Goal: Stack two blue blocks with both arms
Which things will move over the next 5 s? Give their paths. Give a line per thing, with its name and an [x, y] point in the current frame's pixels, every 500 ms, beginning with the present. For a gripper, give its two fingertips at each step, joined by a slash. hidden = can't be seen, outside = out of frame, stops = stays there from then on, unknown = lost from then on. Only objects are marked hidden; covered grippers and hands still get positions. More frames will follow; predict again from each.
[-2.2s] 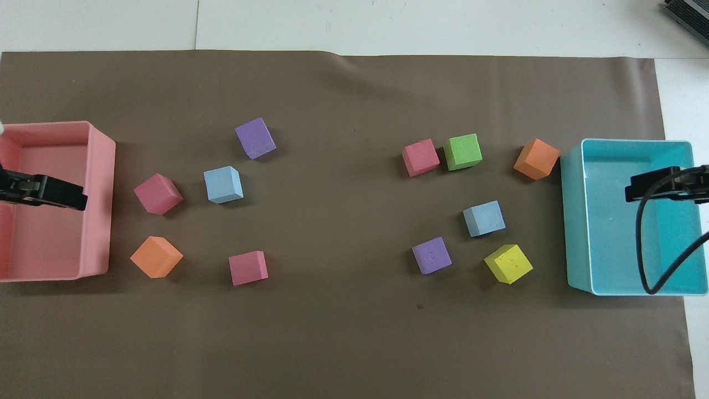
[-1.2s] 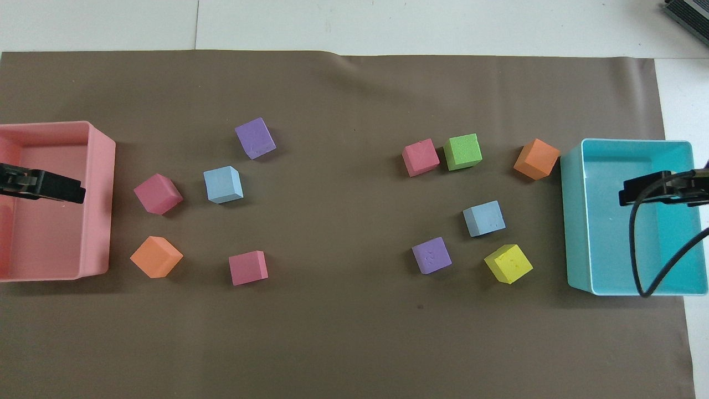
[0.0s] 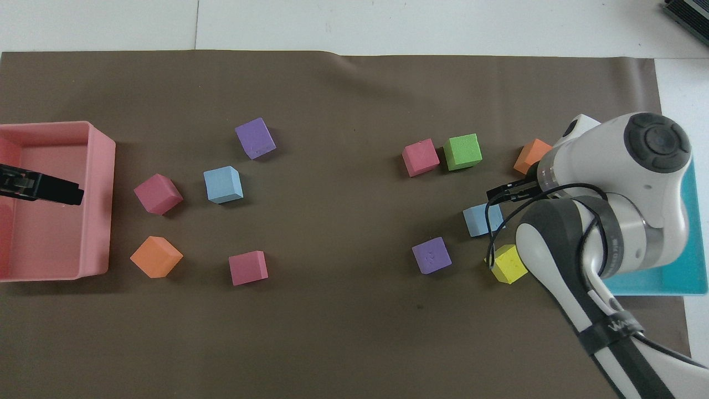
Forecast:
light blue block: [484, 218] [484, 218] [484, 218] [484, 218] [484, 218] [486, 217] [504, 209] [490, 201] [432, 194] [368, 189] [337, 195]
robot's right gripper: [538, 186]/[496, 196] [501, 198]/[466, 211] [498, 211]/[464, 226] [492, 214]/[469, 223] [491, 214]/[470, 222] [491, 214]/[470, 222] [516, 203]/[493, 212] [511, 201]/[486, 206] [444, 191]/[418, 194] [370, 185]/[345, 186] [344, 194]/[321, 194]

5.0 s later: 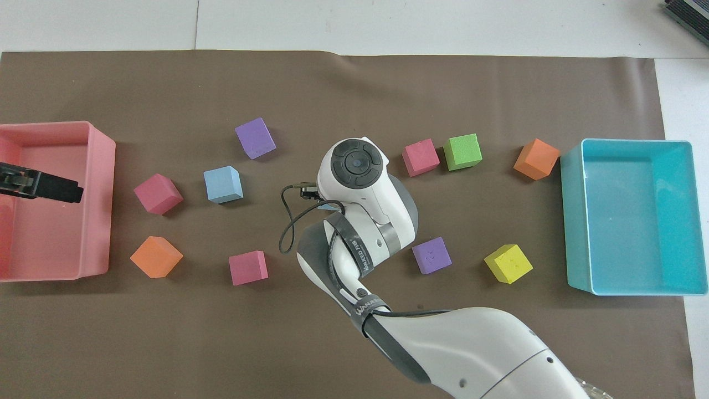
light blue block: [337, 195] [342, 204] [347, 208] stops
robot's left gripper: [74, 193]/[10, 183] [74, 193]/[10, 183] [74, 193]/[10, 183] [74, 192]/[10, 182] [74, 192]/[10, 182] [74, 192]/[10, 182] [74, 191]/[10, 181] [74, 189]/[10, 178] [102, 170]/[41, 164] [154, 151]/[101, 148] [225, 159]/[182, 160]
robot's right gripper: [344, 194]/[320, 194] [352, 201]/[329, 202] [355, 205]/[332, 207] [356, 206]/[333, 209] [357, 207]/[334, 209] [364, 204]/[326, 207] [372, 187]/[329, 189] [401, 181]/[356, 176] [430, 148]/[399, 141] [401, 162]/[391, 160] [389, 190]/[389, 190]

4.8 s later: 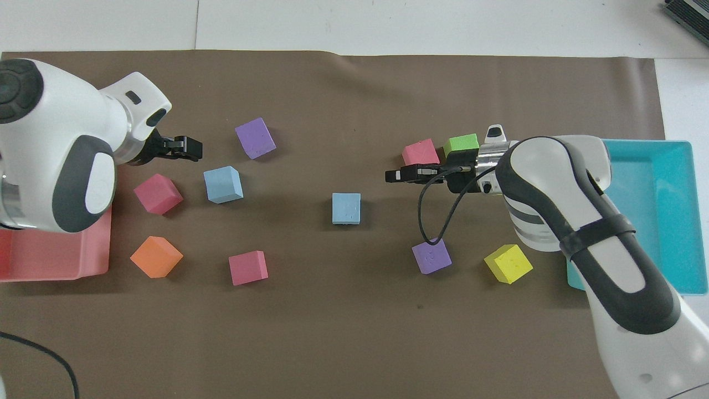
light blue block: [224, 184] [224, 184] [224, 184] [224, 184] [224, 184] [224, 184] [224, 183] [224, 180] [217, 175] [235, 179] [285, 194]
robot's left gripper: [193, 153]/[146, 153] [228, 164]/[186, 166] [238, 171]/[197, 173] [239, 177]/[199, 180] [239, 178]/[200, 181] [239, 180]/[200, 184] [234, 183]/[211, 186] [235, 180]/[213, 183] [227, 175]/[203, 178] [243, 178]/[217, 180] [297, 193]/[272, 195]
robot's right gripper: [389, 176]/[386, 176] [390, 199]/[389, 199] [384, 210]/[384, 210] [381, 216]/[381, 216] [375, 217]/[374, 216] stops

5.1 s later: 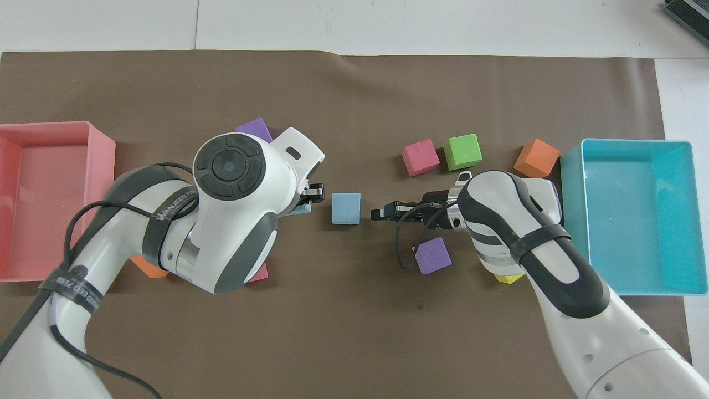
light blue block: [291, 196] [333, 198] [346, 202] [346, 203] [347, 204] hidden hidden [348, 207] stops
robot's left gripper: [303, 196]/[278, 198] [330, 194]/[305, 196] [357, 196]/[333, 198] [356, 198]/[332, 200] [360, 202]/[335, 203] [360, 205]/[336, 206] [359, 206]/[336, 206] [360, 206]/[334, 207] [362, 206]/[332, 207] [370, 202]/[327, 204] [362, 190]/[318, 192]

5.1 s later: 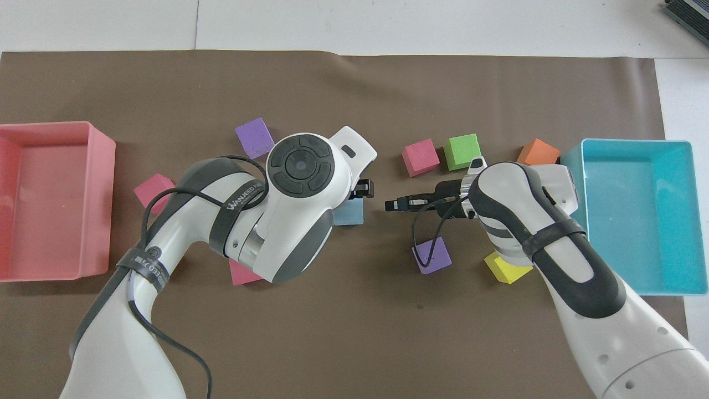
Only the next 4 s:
robot's left gripper: [353, 190]/[309, 192] [333, 190]/[288, 191] [268, 181]/[219, 180] [184, 139]/[129, 138] [85, 137]/[23, 137] [86, 166]/[21, 165] [80, 180]/[15, 175] stops
robot's right gripper: [388, 205]/[388, 205] [429, 187]/[418, 190] [477, 168]/[443, 173] [525, 152]/[482, 157] [607, 163]/[559, 160] [639, 178]/[587, 173] [678, 171]/[619, 167] [698, 179]/[639, 172] outside/[648, 194]

